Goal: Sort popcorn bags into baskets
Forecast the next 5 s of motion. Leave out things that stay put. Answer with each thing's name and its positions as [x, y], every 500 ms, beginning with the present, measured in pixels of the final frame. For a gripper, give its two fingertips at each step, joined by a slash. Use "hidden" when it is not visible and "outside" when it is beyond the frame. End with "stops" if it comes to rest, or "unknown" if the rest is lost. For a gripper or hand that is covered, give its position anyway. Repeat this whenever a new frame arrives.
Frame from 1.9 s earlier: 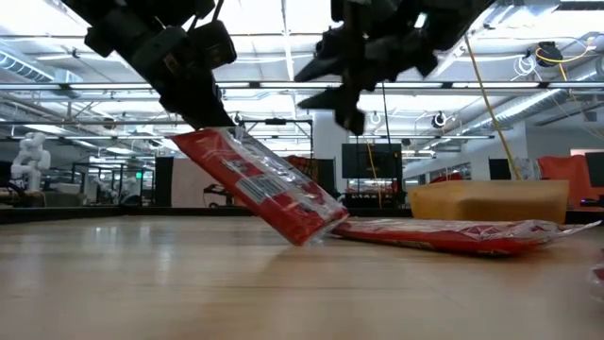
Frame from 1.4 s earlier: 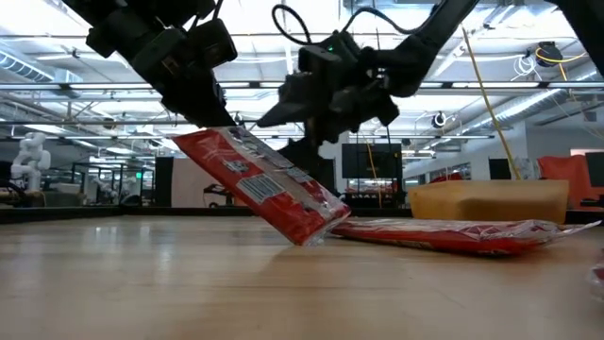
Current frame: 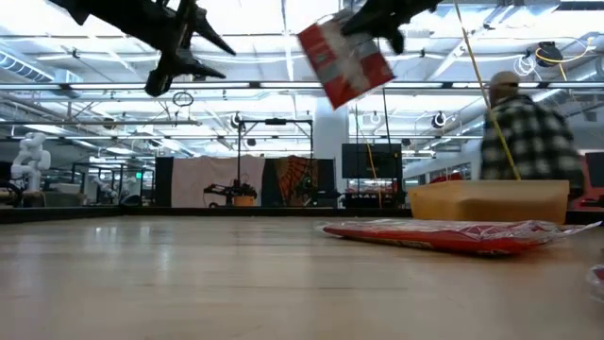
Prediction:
red popcorn bag: [345, 59] [362, 58] [372, 55] [361, 45] [358, 40] [361, 40] [362, 41] [356, 46] [348, 51] [338, 53] [342, 40]
robot's left gripper: [226, 79]/[236, 57] [245, 24]/[246, 7] [263, 43]/[264, 14] [303, 40]/[305, 12] [314, 44]/[316, 5] [315, 48]/[317, 14] [312, 52]/[315, 21] [323, 72]/[325, 42] [326, 58]/[326, 47] [305, 56]/[304, 55] [287, 10]/[287, 9]
robot's right gripper: [343, 34]/[343, 35] [374, 27]/[374, 28] [372, 48]/[372, 48] [360, 41]/[359, 39] [347, 39]/[347, 38] [345, 34]/[345, 33] [356, 36]/[356, 35] [345, 46]/[345, 44] [344, 46]/[344, 44] [336, 39]/[337, 32] outside

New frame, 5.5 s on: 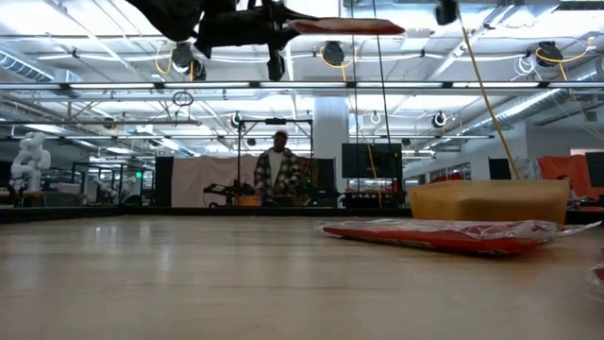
red popcorn bag: [346, 26] [362, 25] [368, 23] [375, 13] [371, 15] [370, 33] [429, 83] [480, 127] [488, 145] [486, 158] [489, 171]
robot's left gripper: [318, 23]/[317, 21] [335, 12]/[335, 10] [335, 20]/[335, 17] [341, 1]/outside [338, 7]/[338, 3] [335, 21]/[335, 5] [297, 90]/[306, 64] [287, 101]/[296, 79] [292, 92]/[299, 70] stops
robot's right gripper: outside outside/[408, 27] outside/[409, 16] outside/[417, 23] [392, 1]/[389, 23] [375, 25]/[375, 28] [422, 66]/[423, 67] [474, 105]/[475, 106] [478, 127]/[479, 128] [481, 140]/[485, 142] [486, 157]/[497, 159]

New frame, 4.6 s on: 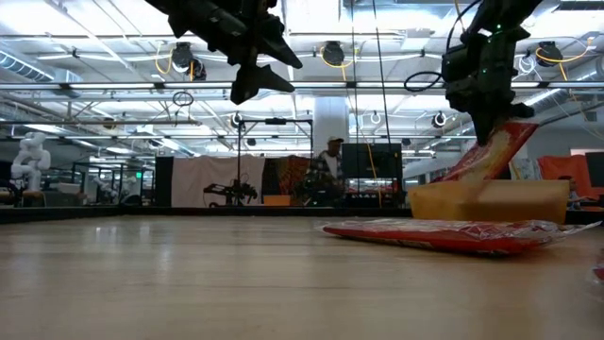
red popcorn bag: [486, 161] [490, 174] hidden hidden hidden hidden hidden hidden hidden hidden hidden
red popcorn bag: [450, 236] [450, 236] [450, 236] [450, 236] [450, 236] [450, 236] [450, 236] [454, 234] [449, 223] [423, 205] [398, 187]
robot's left gripper: [293, 90]/[300, 68] [294, 89]/[300, 67] [282, 99]/[289, 78] [272, 110]/[280, 92] [296, 75]/[301, 50] [323, 125]/[338, 86] [329, 186]/[341, 165] [344, 230]/[355, 223] [366, 228]/[366, 227] [355, 144]/[355, 144] [346, 125]/[346, 125]
robot's right gripper: [482, 143]/[489, 145] [486, 158]/[498, 159] [476, 150]/[493, 149] [413, 96]/[429, 107] [390, 44]/[402, 65] [414, 29]/[419, 51] [417, 33]/[416, 50] [419, 35]/[416, 51] [421, 53]/[418, 68] [419, 68]/[424, 93] [392, 123]/[396, 146]

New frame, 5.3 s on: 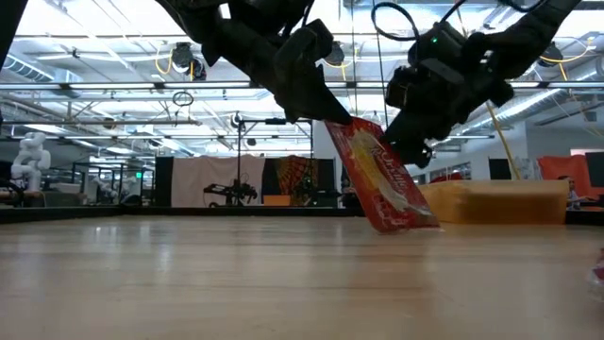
red popcorn bag: [382, 176] [364, 139] [345, 101] [328, 70] [315, 54] [313, 23] [319, 2] [341, 21] [394, 74] [445, 125] [449, 150]
robot's left gripper: [350, 120]/[350, 120] [330, 120]/[331, 119] [301, 43]/[305, 27] [308, 45]/[311, 11] [302, 45]/[302, 42] outside outside [313, 4]/outside [280, 77]/[291, 60] [270, 98]/[281, 85] [279, 89]/[287, 76]
robot's right gripper: [382, 138]/[379, 162] [374, 115]/[374, 116] [354, 46]/[354, 47] [324, 33]/[324, 34] [319, 31]/[319, 34] outside outside [353, 14]/[354, 16] [405, 72]/[405, 73] [460, 112]/[461, 112] [458, 140]/[458, 141]

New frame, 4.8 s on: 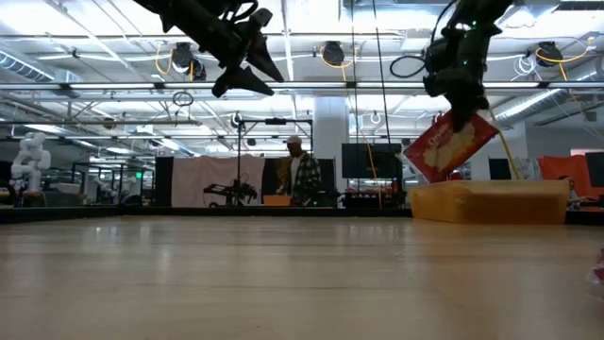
red popcorn bag: [449, 145] [449, 157] [449, 164] hidden hidden hidden hidden hidden hidden hidden hidden
robot's left gripper: [273, 94]/[282, 82] [284, 81]/[291, 67] [284, 81]/[291, 67] [282, 85]/[289, 72] [279, 88]/[286, 76] [279, 88]/[286, 76] [278, 89]/[286, 76] [275, 91]/[284, 79] [275, 88]/[283, 72] outside outside
robot's right gripper: [457, 131]/[458, 131] [459, 147]/[461, 148] [460, 154]/[466, 154] [448, 153]/[458, 154] [465, 169]/[476, 168] [457, 187]/[469, 186] [446, 184]/[456, 184] [428, 132]/[438, 138] [448, 84]/[454, 97] [449, 83]/[450, 95] [449, 83]/[448, 95]

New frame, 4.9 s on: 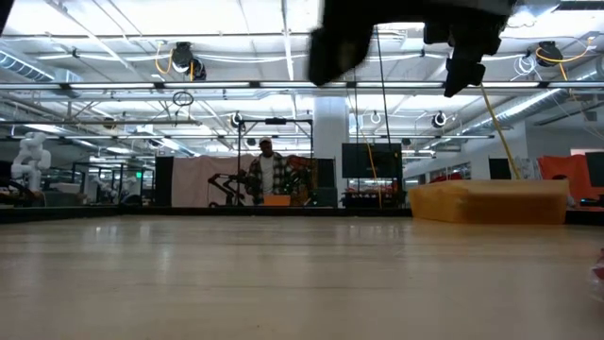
red popcorn bag: [600, 280] [600, 280] [593, 281] [497, 263] [402, 244] [352, 234] [370, 236] [377, 232] [347, 219] [381, 199] [414, 180]
robot's left gripper: outside outside outside [335, 217]/[336, 217] [288, 157]/[288, 156] [285, 222]/[285, 221] [303, 236]/[304, 235] [314, 233]/[315, 232] [299, 182]/[300, 181] [297, 80]/[301, 69] [340, 95]/[350, 69]
robot's right gripper: [449, 83]/[448, 95] [452, 94]/[451, 106] [455, 88]/[453, 103] [455, 89]/[454, 104] [437, 80]/[445, 108] [426, 111]/[449, 141] [466, 171]/[502, 203] [446, 207]/[481, 239] [436, 187]/[437, 188] [452, 122]/[452, 122] [463, 108]/[463, 108]

